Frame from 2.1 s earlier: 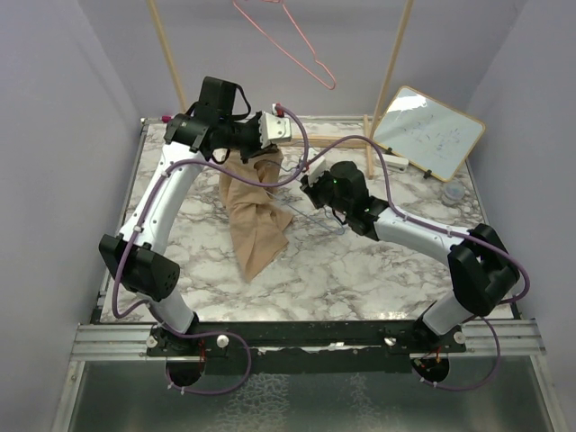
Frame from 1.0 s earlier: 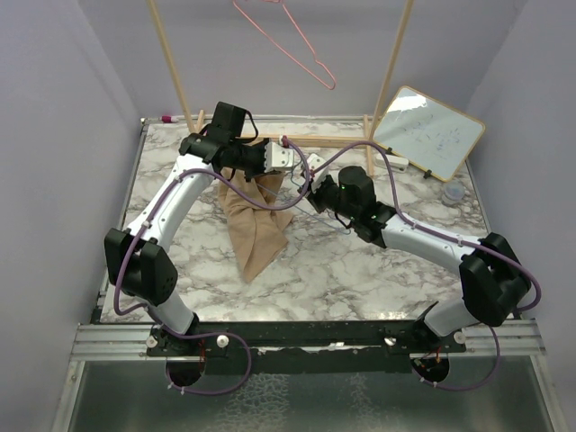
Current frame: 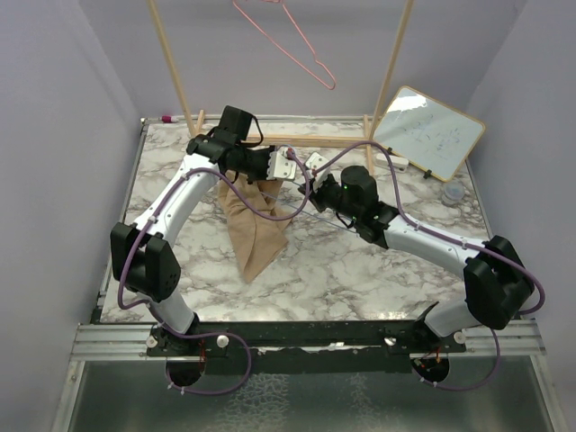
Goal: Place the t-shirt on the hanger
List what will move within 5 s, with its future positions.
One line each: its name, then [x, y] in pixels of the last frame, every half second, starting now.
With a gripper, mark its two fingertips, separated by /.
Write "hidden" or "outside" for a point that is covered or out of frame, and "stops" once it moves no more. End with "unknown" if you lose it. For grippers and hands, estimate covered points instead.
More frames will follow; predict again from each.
tan t-shirt: [254, 220] [254, 220] [255, 221] [254, 218] [252, 214] [251, 208] [251, 205] [251, 204] [251, 204] [252, 205] [259, 207]
blue wire hanger: [307, 199] [307, 198] [307, 198] [305, 181] [302, 160] [302, 142] [303, 132] [303, 131] [303, 131] [302, 134] [292, 150]
robot's left gripper: [283, 176]/[283, 177] [286, 179]/[285, 187] [286, 180]/[286, 181] [281, 166]/[280, 167] [274, 154]/[274, 156] [269, 138]/[270, 139] [268, 125]/[269, 127] [268, 129]/[268, 131] stops
robot's right gripper: [298, 188]/[299, 187] [297, 189]/[298, 188] [298, 189]/[298, 188] [297, 188]/[316, 171] [319, 144]/[346, 136] [350, 153]/[372, 159] [319, 187]/[334, 194] [295, 186]/[305, 195] [277, 181]/[285, 190] [269, 185]/[275, 193] [268, 190]/[269, 190]

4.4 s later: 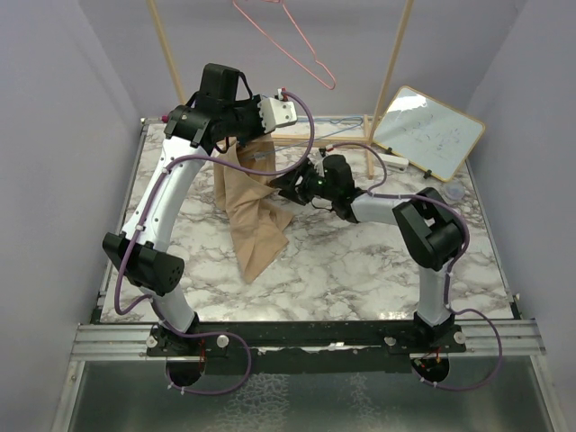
tan t-shirt: [251, 204] [258, 206] [265, 209] [273, 210] [284, 207] [292, 203] [298, 198] [300, 194] [307, 191] [323, 189] [321, 190]
blue wire hanger: [303, 131] [294, 147] [285, 162] [286, 170] [284, 174] [287, 169] [288, 162] [287, 161] [286, 160] hidden hidden
robot's left gripper: [268, 128]/[268, 130] [269, 129]/[270, 130] [257, 159]/[257, 160] [259, 172]/[259, 174] [250, 175]/[250, 176] [255, 164]/[255, 165] [261, 160]/[261, 161] [261, 162]/[261, 163] [260, 163]/[260, 164] [251, 183]/[251, 184] [265, 166]/[265, 167]
robot's right gripper: [270, 184]/[278, 193] [267, 188]/[268, 189] [299, 179]/[300, 179] [321, 187]/[322, 188] [348, 182]/[349, 182] [354, 172]/[355, 173] [357, 165]/[358, 166] [358, 165]/[359, 165] [360, 154]/[361, 154] [369, 138]/[370, 139] [373, 155]/[374, 156]

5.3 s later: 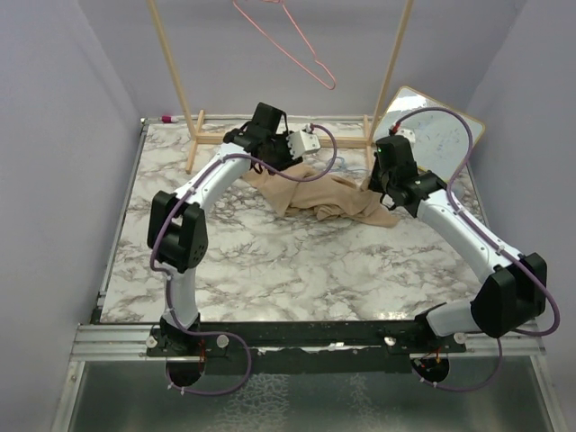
tan t-shirt: [317, 191] [318, 193] [319, 195] [319, 199] [306, 194] [294, 191] [293, 193] [298, 192] [302, 190] stops
blue wire hanger: [320, 175] [326, 177] [331, 178] [334, 180] [326, 170] [316, 166] [310, 168] stops
robot's left gripper: [283, 158]/[286, 169] [306, 161]/[311, 176] [314, 173]/[320, 186] [321, 188]/[322, 188] [298, 169]/[298, 170] [277, 167]/[277, 168] [267, 167]/[267, 168] [262, 171]/[262, 172] [262, 166]/[262, 167] [263, 170]/[264, 172] [264, 162]/[264, 163]
robot's right gripper: [374, 179]/[375, 179] [375, 202]/[376, 203] [374, 203]/[375, 203] [374, 203]/[375, 203] [373, 215]/[374, 215] [369, 212]/[370, 212] [372, 201]/[373, 202] [378, 189]/[379, 189] [385, 173]/[386, 174] [388, 171]/[389, 172] [370, 159]/[371, 159]

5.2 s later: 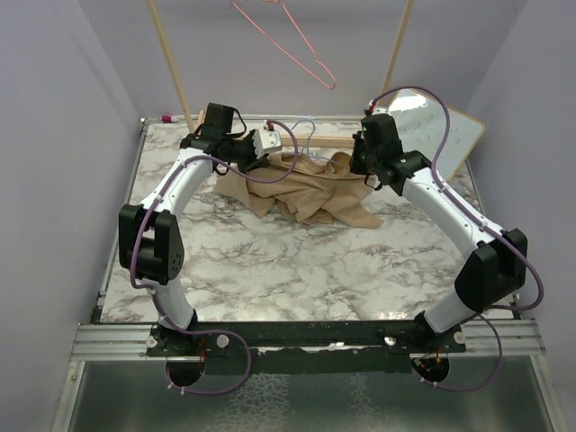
tan t-shirt: [303, 189] [304, 189] [305, 190] [309, 191] [311, 193] [311, 193] [323, 191] [337, 188] [351, 176] [357, 158] [347, 157]
blue wire hanger: [308, 164] [310, 166] [312, 167] [316, 170] [318, 172] [320, 175] [326, 166] [332, 156] [341, 134] [339, 104] [335, 103]
robot's left gripper: [269, 163]/[269, 164] [272, 165]/[272, 166] [275, 168]/[276, 169] [278, 167]/[278, 168] [279, 170]/[279, 171] [280, 172]/[280, 174] [282, 170]/[282, 171] [269, 142]/[274, 169] [251, 123]/[263, 151] [239, 119]/[254, 144] [223, 98]/[239, 119]
robot's right gripper: [351, 163]/[352, 163] [331, 162]/[332, 162] [335, 157]/[349, 156] [365, 160]/[377, 156] [352, 181]/[360, 168] [352, 182]/[360, 167] [350, 182]/[351, 181] [364, 170]/[365, 169] [384, 143]/[386, 142] [392, 115]/[393, 113] [385, 125]/[386, 124]

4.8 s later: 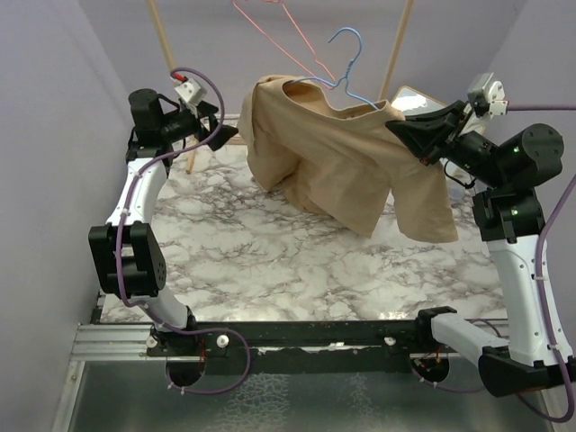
tan t-shirt: [347, 156] [346, 158] [345, 161] [343, 163] [344, 165] [348, 167] [356, 175] [365, 181] [372, 185] stops
blue wire hanger: [335, 102] [335, 106] [336, 109] [336, 111] [337, 115] [339, 119] [340, 136] [345, 142] [349, 146] stops
robot's left gripper: [220, 109]/[239, 129] [237, 104]/[252, 125] [256, 116]/[261, 121] [255, 113]/[256, 114] [232, 85]/[233, 86] [216, 90]/[221, 93] [203, 88]/[222, 99] [233, 92]/[248, 108] [305, 112]/[306, 136] [323, 129]/[317, 153] [328, 151]/[327, 153]
robot's right gripper: [389, 120]/[390, 118] [385, 124]/[386, 122] [384, 124]/[385, 123] [385, 124]/[386, 123] [385, 130]/[386, 128] [389, 131]/[391, 130] [392, 118]/[393, 116] [404, 118]/[405, 117] [404, 123]/[405, 122] stops

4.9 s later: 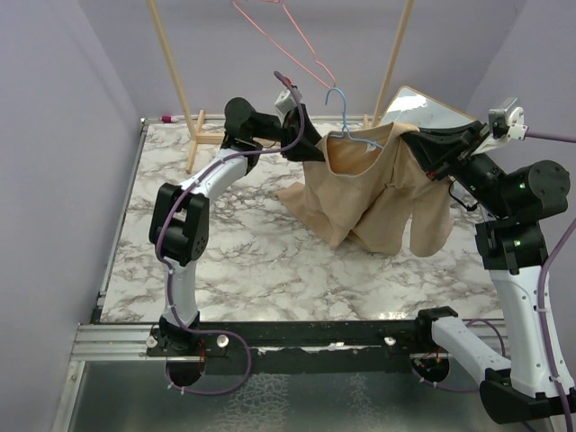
tan t-shirt: [373, 187] [353, 186] [334, 185] [330, 185] [333, 183] [353, 176] [374, 183] [376, 176] [364, 135] [353, 110] [348, 103]
blue wire hanger: [351, 149] [345, 145] [338, 141] [337, 141] [337, 137] [356, 119] [381, 118] [384, 102] [382, 48] [377, 21] [371, 14]
robot's left gripper: [329, 146]/[326, 156] [299, 126]/[299, 128] [297, 134]/[296, 136] [294, 132]/[293, 133] [291, 130]/[290, 132] [262, 88]/[262, 117] [240, 82]/[252, 109] [235, 84]/[251, 111] [235, 88]/[250, 114] stops
robot's right gripper: [404, 128]/[406, 127] [396, 139]/[406, 132] [388, 150]/[407, 138] [375, 160]/[389, 143] [369, 164]/[370, 163] [407, 149]/[408, 148] [414, 174]/[416, 174] [418, 172]/[419, 172] [401, 91]/[402, 91] [392, 70]/[394, 70] [382, 65]/[384, 65]

